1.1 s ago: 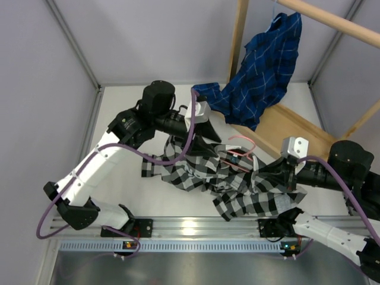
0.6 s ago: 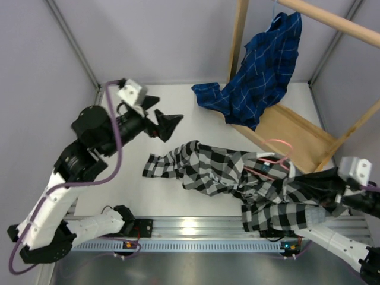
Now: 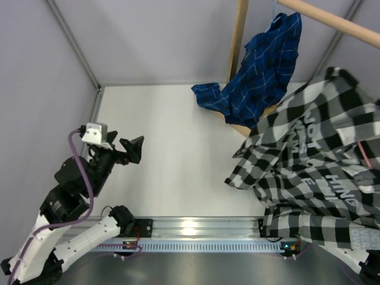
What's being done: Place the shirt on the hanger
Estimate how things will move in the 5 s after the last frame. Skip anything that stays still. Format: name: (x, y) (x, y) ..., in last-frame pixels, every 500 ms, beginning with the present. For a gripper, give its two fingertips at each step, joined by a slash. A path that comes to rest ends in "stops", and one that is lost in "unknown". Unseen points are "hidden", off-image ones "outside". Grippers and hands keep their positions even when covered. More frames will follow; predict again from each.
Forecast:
black and white checked shirt: (318, 165) (310, 163) (295, 114) (290, 123) (301, 124) (305, 137) (294, 149) (291, 147) (296, 132) (298, 127) (298, 133)
pink hanger: (368, 153) (339, 103) (341, 66) (329, 77) (350, 79) (341, 84) (313, 97) (323, 86) (338, 65) (354, 53) (353, 59)
robot's left gripper: (117, 132)/(142, 136) (124, 138)/(148, 141) (128, 140)/(151, 144) (130, 141)/(152, 146) (130, 141)/(153, 146) (131, 140)/(154, 146) (132, 141)/(154, 147) (129, 140)/(151, 145) stops
robot's right gripper: outside (342, 134)/(343, 134) (328, 94)/(329, 94) (319, 107)/(320, 107) (356, 99)/(357, 99) (340, 111)/(341, 111) (310, 126)/(311, 126) (316, 108)/(317, 109) (327, 90)/(327, 90) (341, 72)/(342, 73) (335, 86)/(336, 86)

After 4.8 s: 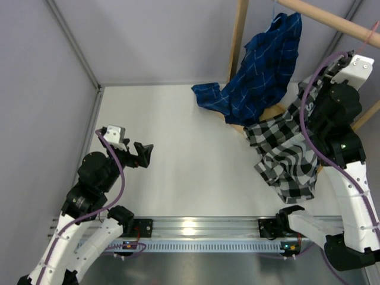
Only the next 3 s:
black and white checked shirt: (298, 134) (297, 131) (298, 128) (298, 129) (298, 125) stops
pink hanger: (356, 58) (349, 59) (347, 57) (347, 58) (343, 64) stops
robot's left gripper: (130, 139)/(152, 144) (129, 139)/(152, 143) (127, 139)/(150, 142) (120, 139)/(143, 140) (116, 139)/(140, 138) (99, 144)/(123, 139) (77, 155)/(104, 150)
robot's right gripper: (340, 83)/(341, 83) (328, 84)/(329, 85) (322, 77)/(323, 78) (310, 82)/(325, 90) (304, 86)/(331, 98) (320, 141)/(355, 145) (319, 167)/(352, 170)

